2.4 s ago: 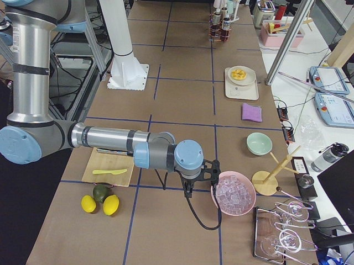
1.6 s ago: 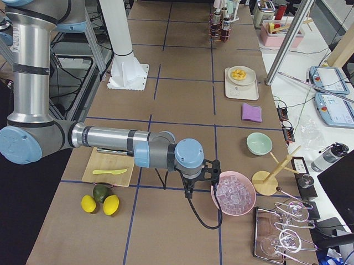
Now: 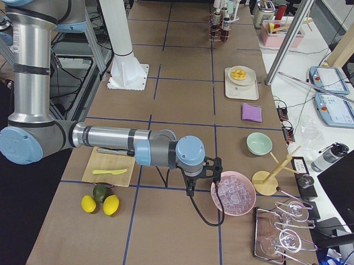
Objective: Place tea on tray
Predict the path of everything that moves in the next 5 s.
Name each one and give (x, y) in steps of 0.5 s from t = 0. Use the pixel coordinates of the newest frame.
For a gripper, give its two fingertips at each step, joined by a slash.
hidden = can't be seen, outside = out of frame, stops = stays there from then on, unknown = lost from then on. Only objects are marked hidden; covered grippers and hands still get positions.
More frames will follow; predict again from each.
robot's left gripper: outside outside outside outside/(208, 3) (212, 3)/(212, 8) (216, 5)/(216, 11) (216, 9)/(216, 15) stops
robot's right gripper: (194, 169)/(192, 190) (197, 165)/(196, 185) (198, 164)/(197, 185) (198, 162)/(198, 183) (200, 161)/(199, 181) (200, 160)/(200, 180) stops

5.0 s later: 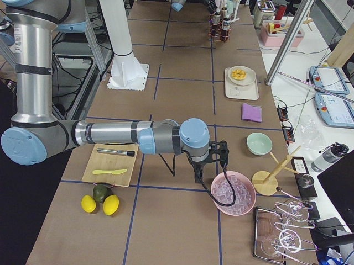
dark tea bottle with white cap: (215, 24) (215, 24) (215, 24) (215, 24) (215, 24) (215, 18) (215, 13) (212, 10) (209, 9) (205, 17) (201, 36)
robot's left gripper: (216, 11)/(216, 16) (217, 10)/(216, 15) (218, 9)/(217, 13) (218, 9)/(218, 13) (218, 10)/(218, 13) (219, 9)/(218, 11) (219, 0)/(219, 2) outside outside (209, 1)/(209, 3) (202, 21)/(202, 24)

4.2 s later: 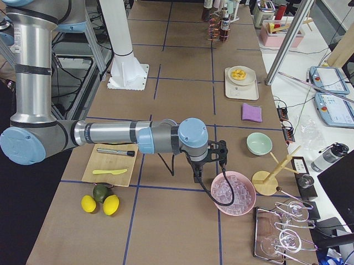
dark tea bottle with white cap: (207, 8) (203, 26) (199, 45) (198, 58) (197, 64) (196, 66) (194, 67) stops
robot's left gripper: outside (206, 10)/(206, 12) (202, 31)/(201, 34) (202, 45)/(202, 48) (201, 52)/(201, 55) (200, 55)/(200, 58) (199, 52)/(199, 58) (198, 44)/(197, 51) (201, 31)/(200, 38) (202, 20)/(200, 27) (203, 4)/(201, 11)
robot's right gripper: (199, 157)/(199, 178) (199, 157)/(199, 177) (200, 155)/(201, 176) (200, 155)/(201, 175) (200, 154)/(201, 175) (201, 154)/(201, 175) (209, 141)/(210, 161) (221, 97)/(221, 114) (215, 71)/(215, 86) (208, 56)/(206, 68) (203, 49)/(201, 60)

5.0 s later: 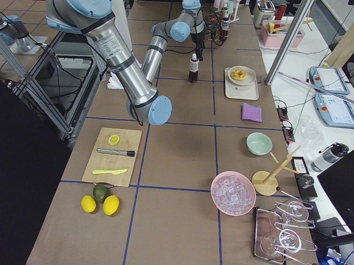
dark tea bottle with white cap: (194, 68) (194, 68) (194, 68) (194, 68) (194, 68) (197, 68) (204, 67) (211, 66) (221, 67) (237, 73) (243, 79)
robot's left gripper: (203, 6)/(201, 13) outside/(203, 1) outside outside outside outside outside outside outside stops
robot's right gripper: (203, 49)/(201, 61) (202, 48)/(201, 58) (198, 48)/(197, 57) (195, 51)/(195, 59) (195, 54)/(194, 60) (195, 56)/(194, 60) (196, 55)/(195, 58) (206, 50)/(205, 53) (223, 54)/(223, 57) (240, 58)/(241, 62) (247, 65)/(248, 69)

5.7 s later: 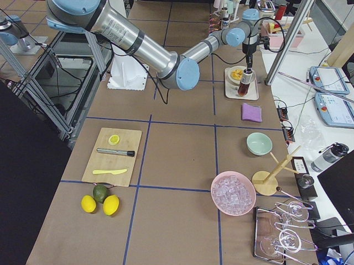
robot's right gripper: (248, 68)/(249, 71) (247, 68)/(247, 71) (246, 68)/(247, 72) (246, 63)/(248, 72) (240, 57)/(241, 67) (219, 72)/(221, 84) (203, 97)/(208, 110) (190, 138)/(195, 155) (177, 170)/(180, 190) (181, 174)/(182, 194) (186, 170)/(186, 190)

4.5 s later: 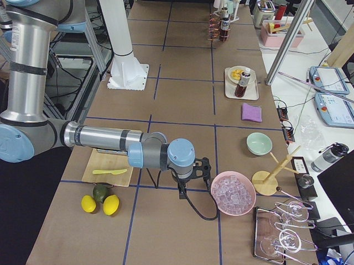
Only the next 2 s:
robot's right gripper: (182, 174)/(183, 194) (186, 170)/(186, 190) stops

